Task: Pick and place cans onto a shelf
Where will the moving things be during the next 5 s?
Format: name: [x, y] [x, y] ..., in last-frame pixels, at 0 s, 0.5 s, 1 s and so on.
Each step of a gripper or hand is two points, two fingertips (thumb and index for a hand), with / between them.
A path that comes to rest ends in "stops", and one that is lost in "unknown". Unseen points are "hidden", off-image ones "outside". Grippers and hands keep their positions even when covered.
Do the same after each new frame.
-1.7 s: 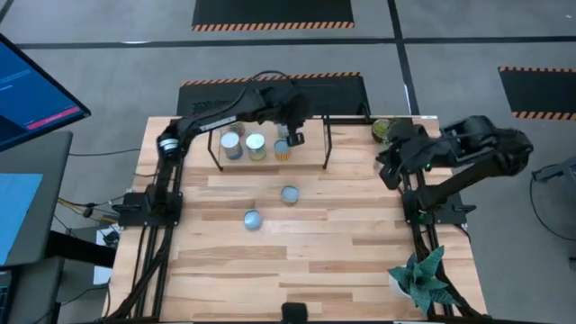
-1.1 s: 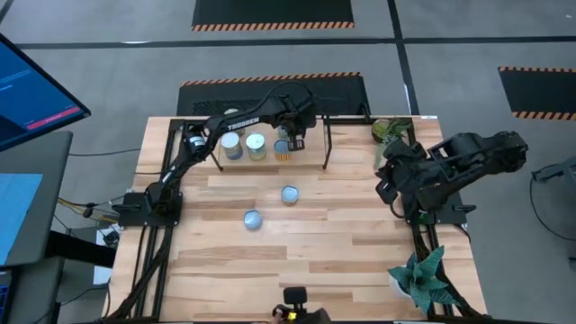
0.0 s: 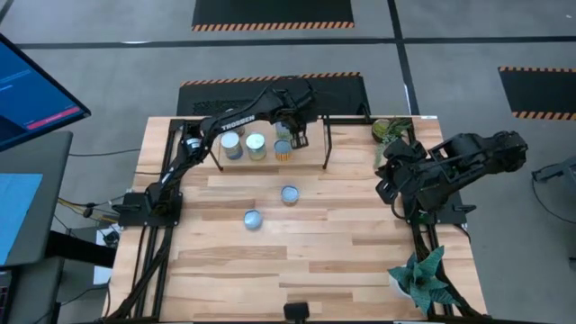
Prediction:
short yellow-green can: [289, 195] [289, 195] [289, 195] [289, 195] [289, 195] [289, 195] [290, 196] [293, 197] [303, 179] [302, 144] [300, 134]
robot's left gripper: [302, 127]/[302, 127] [285, 175]/[285, 176] [277, 176]/[278, 182] [282, 183]/[286, 189] [280, 182]/[284, 186] [280, 187]/[284, 192] [280, 187]/[285, 191] [288, 196]/[289, 198] [305, 178]/[305, 178] [297, 128]/[297, 128] [304, 126]/[304, 126]
robot's right gripper: [375, 174]/[379, 170] [376, 175]/[379, 170] [391, 189]/[393, 184] [394, 186]/[397, 182] stops

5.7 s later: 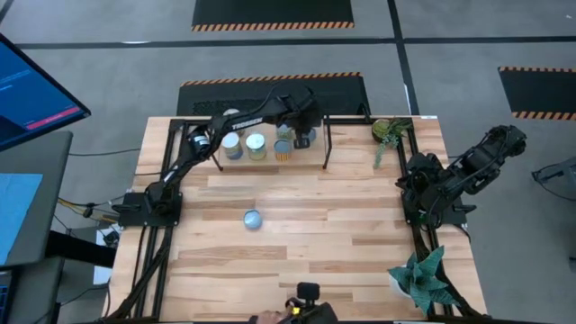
human hand: [259, 319]/[290, 308] [259, 317]/[290, 303] [258, 316]/[290, 298] [257, 315]/[291, 293] outside outside outside outside outside outside outside
robot's left gripper: [310, 128]/[310, 128] [309, 123]/[309, 123] [309, 123]/[309, 123] [307, 118]/[308, 124] [295, 141]/[297, 148] [262, 200]/[262, 209] [250, 218]/[252, 225] [250, 223]/[252, 230] [254, 221]/[255, 223] [286, 194]/[286, 194] [306, 149]/[306, 149]

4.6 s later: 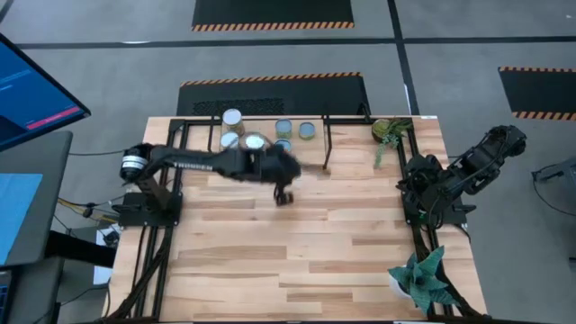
robot's left gripper: [294, 179]/[294, 179] [309, 147]/[309, 147] [314, 153]/[314, 153] [308, 157]/[308, 157] [308, 157]/[308, 158] [308, 151]/[309, 157] [288, 162]/[289, 168] [277, 168]/[278, 175] [241, 200]/[242, 207] [237, 215]/[235, 222] [238, 201]/[237, 207]
robot's right gripper: [396, 188]/[398, 184] [396, 188]/[398, 184] [396, 188]/[399, 184] [396, 188]/[398, 184] [396, 189]/[398, 184] [396, 191]/[399, 187] [398, 196]/[401, 192] [383, 198]/[384, 193] [373, 207]/[373, 201] [366, 216]/[364, 209] [370, 208]/[368, 202]

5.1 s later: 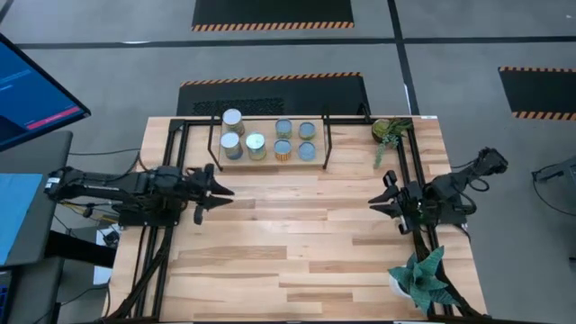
robot's left gripper: [235, 196]/[234, 202] [227, 188]/[226, 194] [225, 199]/[223, 205] stops
robot's right gripper: [371, 207]/[369, 201] [369, 204]/[368, 198] [367, 202]/[366, 196] [367, 201]/[366, 195] [365, 206]/[363, 200] [361, 199]/[360, 194] stops

